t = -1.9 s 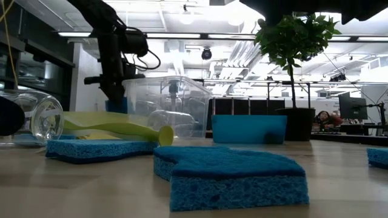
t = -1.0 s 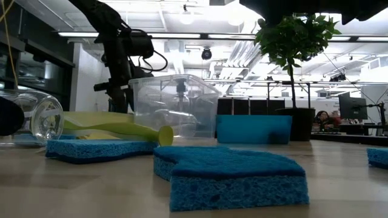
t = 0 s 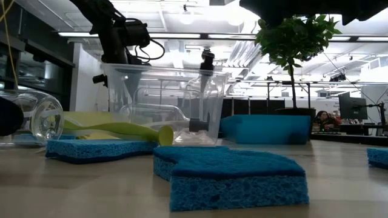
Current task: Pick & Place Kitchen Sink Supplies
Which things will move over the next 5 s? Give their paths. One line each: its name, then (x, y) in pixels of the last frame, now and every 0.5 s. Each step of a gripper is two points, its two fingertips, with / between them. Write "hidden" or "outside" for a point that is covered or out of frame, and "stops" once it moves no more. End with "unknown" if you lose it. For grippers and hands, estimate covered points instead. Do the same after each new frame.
clear plastic bin: (166, 105) (166, 105) (167, 105) (167, 105) (167, 105) (166, 106) (164, 106) (161, 105) (159, 104) stops
clear soap dispenser: (201, 103) (202, 104) (201, 104) (201, 104) (201, 104) (200, 104) (199, 103) (197, 103) (195, 102) stops
robot's right gripper: outside/(239, 4) outside/(239, 4) outside/(239, 6) outside/(239, 7) outside/(239, 9) outside/(239, 9) (245, 4)/(239, 15) (228, 21)/(225, 29) (212, 51)/(212, 56) (209, 64)/(210, 67) (210, 72)/(210, 72)

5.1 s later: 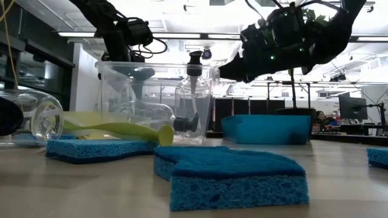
clear plastic bin: (156, 104) (156, 100) (159, 102) (161, 104) (163, 105) (159, 102) (155, 99) (155, 98) (157, 96) (174, 97) (182, 99)
clear soap dispenser: (193, 102) (192, 102) (192, 100) (192, 97) (192, 96) (186, 97) (181, 98) (179, 97) (185, 94) (209, 96) (210, 99)
clear soap dispenser: (155, 119) (152, 116) (154, 117) (156, 118) (156, 118) (149, 113) (143, 109) (141, 108) (143, 108) (170, 115) (175, 120)
robot's left gripper: (127, 98)/(140, 99) (131, 96)/(144, 97) (131, 94)/(144, 96) (133, 94)/(146, 95) (145, 92)/(157, 91) (146, 92)/(158, 91) (152, 88)/(163, 87) (153, 88)/(164, 86) (155, 89)/(164, 86) stops
robot's right gripper: (211, 74)/(211, 74) (212, 81)/(213, 81) (213, 84)/(213, 84) (209, 71)/(209, 71) (190, 45)/(190, 45) (171, 62)/(171, 62) (172, 80)/(172, 80) (174, 82)/(174, 82) (175, 84)/(175, 84) (179, 92)/(179, 92) (177, 90)/(177, 90)

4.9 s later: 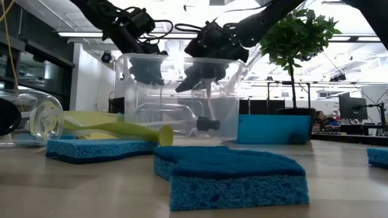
clear plastic bin: (181, 98) (187, 102) (187, 102) (187, 102) (187, 102) (187, 102) (186, 102) (183, 102) (171, 100) (173, 103) (175, 105)
clear soap dispenser: (210, 97) (212, 104) (212, 104) (212, 104) (212, 104) (212, 104) (212, 104) (208, 105) (194, 107) (189, 111) (188, 111)
robot's left gripper: (157, 88)/(163, 86) (153, 90)/(165, 87) (153, 87)/(165, 84) (153, 81)/(165, 77) (152, 91)/(164, 89) (151, 94)/(158, 93) (151, 97)/(152, 97) stops
robot's right gripper: (178, 90)/(178, 90) (175, 81)/(175, 81) (188, 43)/(188, 43) (209, 43)/(209, 43) (228, 73)/(228, 73) (245, 78)/(245, 78) (239, 82)/(239, 82) (231, 91)/(231, 91) (221, 92)/(221, 92) (219, 94)/(219, 94) (217, 94)/(217, 94)

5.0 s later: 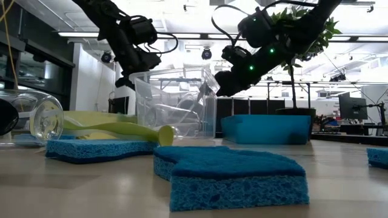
robot's left gripper: (150, 100)/(150, 100) (153, 98)/(153, 98) (147, 90)/(147, 90) (150, 75)/(150, 75) (154, 70)/(154, 70) (153, 70)/(153, 70) (152, 72)/(152, 72) (144, 78)/(144, 78) (132, 73)/(132, 73) (124, 78)/(124, 78) (123, 89)/(123, 89)
robot's right gripper: (217, 94)/(217, 94) (222, 97)/(222, 97) (223, 80)/(223, 80) (220, 46)/(220, 46) (204, 82)/(204, 82) (191, 101)/(191, 101) (196, 107)/(196, 107) (198, 106)/(198, 106) (223, 105)/(223, 105) (220, 88)/(220, 88) (193, 82)/(192, 89)

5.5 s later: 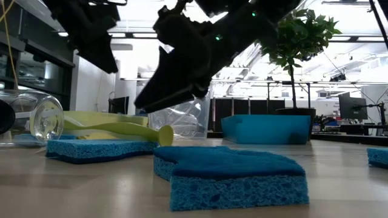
green dish brush: (115, 130) (116, 129) (117, 129) (118, 129) (115, 127) (127, 113) (151, 90) (175, 68) (224, 40) (253, 51) (250, 79)
blue sponge: (101, 151) (101, 151) (101, 150) (102, 150) (107, 150) stops
robot's left gripper: (112, 71)/(118, 70) (110, 67)/(115, 66) (109, 67)/(115, 67) (109, 67)/(115, 67) (109, 68)/(115, 67) (109, 68)/(115, 67) (109, 68)/(115, 67) (109, 67)/(115, 66) (115, 63)/(122, 62) (118, 64)/(125, 63) (120, 69)/(126, 68)
robot's right gripper: (140, 105)/(149, 109) (127, 98)/(137, 105) (135, 121)/(144, 125) (140, 144)/(148, 145) (147, 133)/(149, 133) (149, 134)/(152, 134) (164, 101)/(166, 101) (211, 93)/(212, 91) (250, 53)/(251, 53) (268, 60)/(270, 61) (267, 84)/(269, 84)

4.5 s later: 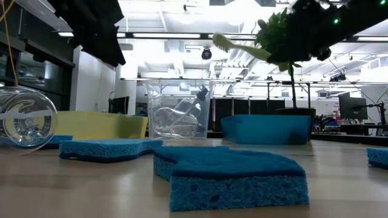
green dish brush: (253, 51) (250, 79) (259, 90) (264, 99) (262, 105) (261, 111) (262, 116) (262, 120) stops
robot's right gripper: (268, 60)/(270, 61) (267, 84)/(269, 84) (274, 84)/(277, 84) (285, 96)/(287, 96) (288, 107)/(289, 107) (281, 110)/(283, 109) (281, 110)/(284, 109) (280, 111)/(285, 109) (278, 106)/(283, 105) (288, 80)/(285, 86) (386, 69)/(362, 83)

